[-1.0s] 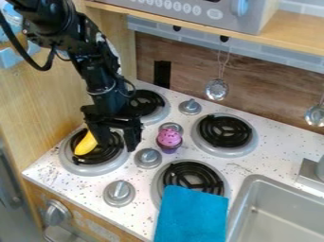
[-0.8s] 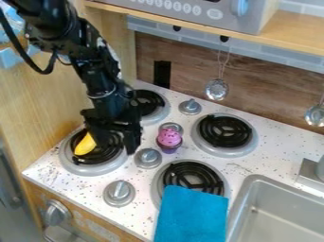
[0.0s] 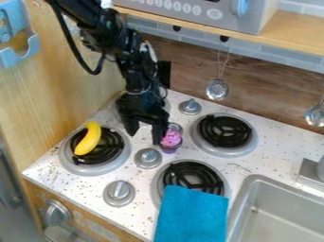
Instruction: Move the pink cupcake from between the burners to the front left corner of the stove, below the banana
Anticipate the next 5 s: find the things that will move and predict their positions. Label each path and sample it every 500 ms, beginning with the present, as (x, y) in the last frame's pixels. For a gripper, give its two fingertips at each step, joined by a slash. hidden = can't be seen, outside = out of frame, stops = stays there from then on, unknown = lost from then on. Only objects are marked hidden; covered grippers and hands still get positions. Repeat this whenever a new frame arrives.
pink frosted cupcake: (170, 140) (170, 140) (170, 140) (171, 140) (174, 137) (173, 142) (160, 143) (133, 154) (106, 163) (91, 175) (81, 183)
black robot gripper: (132, 135)/(156, 144) (141, 132)/(166, 140) (150, 135)/(174, 144) (154, 140)/(177, 148) (159, 138)/(181, 145) (156, 144)/(178, 151) (141, 146)/(164, 153) (114, 157)/(136, 162) (87, 166)/(110, 170) (71, 177)/(93, 183) (60, 186)/(84, 194)

